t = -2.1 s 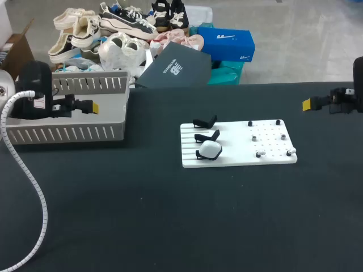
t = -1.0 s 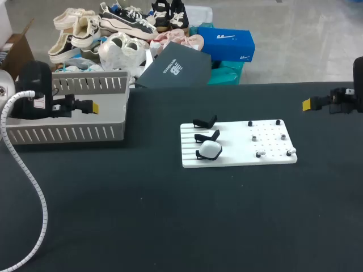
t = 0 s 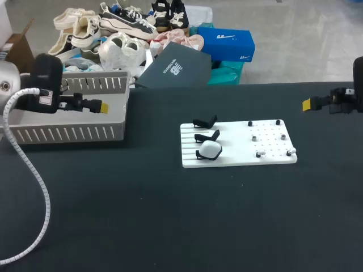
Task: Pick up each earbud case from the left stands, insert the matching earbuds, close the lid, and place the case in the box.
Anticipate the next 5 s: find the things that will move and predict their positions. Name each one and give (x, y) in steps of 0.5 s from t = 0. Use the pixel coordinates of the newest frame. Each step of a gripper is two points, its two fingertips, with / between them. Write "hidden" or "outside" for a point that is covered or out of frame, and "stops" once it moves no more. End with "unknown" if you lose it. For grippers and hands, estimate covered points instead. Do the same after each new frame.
robot's left gripper: (83, 108)/(107, 110) (115, 100)/(131, 113) (144, 106)/(150, 125) (169, 115)/(170, 137) (180, 126)/(183, 149) (188, 134)/(192, 151) (193, 142)/(195, 153) (196, 144)/(198, 154) (200, 146)/(203, 158) (203, 145)/(205, 156) (204, 146)/(206, 156)

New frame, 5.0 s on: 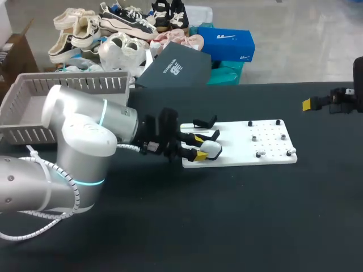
white earbud case: (210, 150) (210, 150) (210, 148) (207, 139) (206, 131) (209, 130) (211, 130) (212, 130) (222, 131) (228, 135) (229, 138)
robot's left gripper: (204, 146)/(206, 156) (206, 146)/(207, 155) (207, 148)/(208, 154) (205, 138)/(205, 145) (204, 128)/(204, 136) (208, 129)/(208, 138) (208, 128)/(209, 137) (209, 129)/(209, 137) (220, 130)/(221, 138) (226, 132)/(227, 140) (226, 137)/(227, 144)
robot's right gripper: (305, 108)/(330, 110) (305, 108)/(330, 110) (305, 108)/(330, 110) (305, 108)/(330, 110) (305, 108)/(330, 110) (305, 108)/(330, 110) (305, 108)/(330, 110) (305, 108)/(330, 110) (304, 121)/(327, 119) (301, 149)/(322, 139) (285, 161)/(307, 149)

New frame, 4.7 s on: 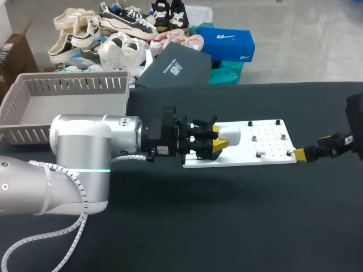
robot's right gripper: (297, 155)/(319, 144) (274, 162)/(296, 151) (251, 157)/(276, 148) (239, 152)/(265, 143) (233, 147)/(260, 139) (232, 144)/(259, 137) (232, 141)/(259, 135) (231, 133)/(259, 127) (266, 126)/(292, 115) (280, 147)/(304, 132) (290, 153)/(304, 144)

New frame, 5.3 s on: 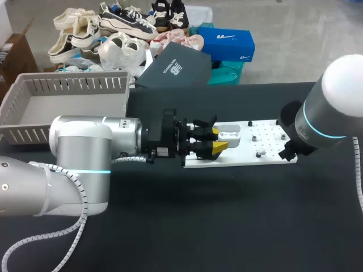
robot's right gripper: (290, 155)/(304, 147) (290, 156)/(302, 148) (289, 155)/(300, 148) (290, 155)/(299, 149) (293, 153)/(297, 150) (292, 141)/(297, 138) (282, 138)/(287, 134) (264, 141)/(269, 136) (245, 134)/(250, 130) (240, 133)/(245, 129) (252, 130)/(258, 128)

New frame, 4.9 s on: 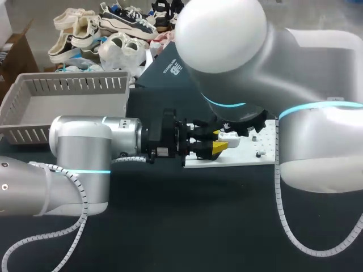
white earbud: hidden hidden hidden hidden (238, 127) (235, 128) (233, 129) (233, 130) (233, 132) (233, 134) (233, 136)
robot's right gripper: (251, 132)/(257, 129) (245, 129)/(252, 127) (243, 127)/(249, 126) (241, 127)/(247, 128) (239, 125)/(245, 126) (236, 127)/(242, 128) (235, 128)/(241, 128) (235, 128)/(241, 129) (234, 130)/(239, 131) (234, 133)/(239, 134) (234, 136)/(240, 136)

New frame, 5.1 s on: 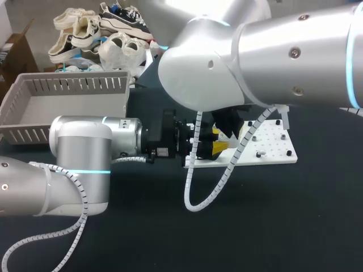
robot's right gripper: (234, 136)/(239, 137) (227, 132)/(243, 135) (232, 136)/(255, 140) (237, 137)/(263, 143) (242, 126)/(278, 134) (260, 131)/(285, 137) (263, 142)/(286, 149) (264, 148)/(281, 154) (255, 151)/(271, 156) (258, 150)/(273, 156) (258, 152)/(270, 156)

